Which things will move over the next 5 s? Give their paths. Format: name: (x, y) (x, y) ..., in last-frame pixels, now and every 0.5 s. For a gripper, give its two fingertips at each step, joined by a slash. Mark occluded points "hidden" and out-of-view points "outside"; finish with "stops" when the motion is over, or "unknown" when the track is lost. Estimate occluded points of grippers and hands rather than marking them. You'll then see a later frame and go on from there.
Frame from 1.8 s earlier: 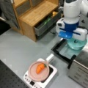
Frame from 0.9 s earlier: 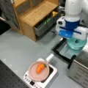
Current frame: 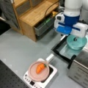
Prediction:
gripper: (63, 35)/(74, 40) (58, 35)/(69, 40) (50, 40)/(61, 46) (42, 43)/(52, 50) (35, 53)/(46, 60) (34, 60)/(45, 66) (34, 62)/(45, 69) (34, 64)/(44, 71) (33, 64)/(43, 71) (33, 64)/(43, 70) (34, 62)/(44, 69)

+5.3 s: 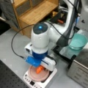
orange toy carrot: (41, 68) (41, 68) (40, 68) (40, 69) (39, 69) (38, 65) (38, 61) (37, 58) (38, 57) (40, 54) (44, 50)
gripper: (35, 62)/(45, 69) (35, 62)/(45, 69) (37, 63)/(44, 68) (38, 64)/(42, 67) (38, 64)/(42, 67) (38, 60)/(42, 64) (39, 56)/(41, 61) (40, 54)/(40, 59) (40, 54)/(38, 58) (41, 53)/(38, 57) (47, 47)/(43, 51)

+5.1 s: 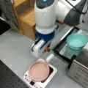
orange toy carrot: (45, 49) (52, 46) (59, 44) (64, 40) (69, 36) (75, 35) (78, 35) (78, 35) (77, 37) (76, 38) (76, 39)
gripper: (47, 47)/(44, 51) (54, 45)/(51, 49) (61, 42)/(59, 47) (65, 37)/(62, 41) (70, 34)/(68, 37) (77, 33)/(74, 36) (80, 33)/(77, 36) (79, 34)/(76, 37) (78, 36)/(76, 39) (80, 36)/(75, 41) (80, 35)/(74, 42)

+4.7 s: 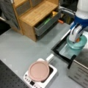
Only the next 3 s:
gripper: (80, 35)/(75, 42) (80, 35)/(74, 42) (79, 33)/(74, 39) (76, 29)/(75, 36) (65, 22)/(70, 29) (63, 21)/(71, 26) (64, 22)/(75, 27)

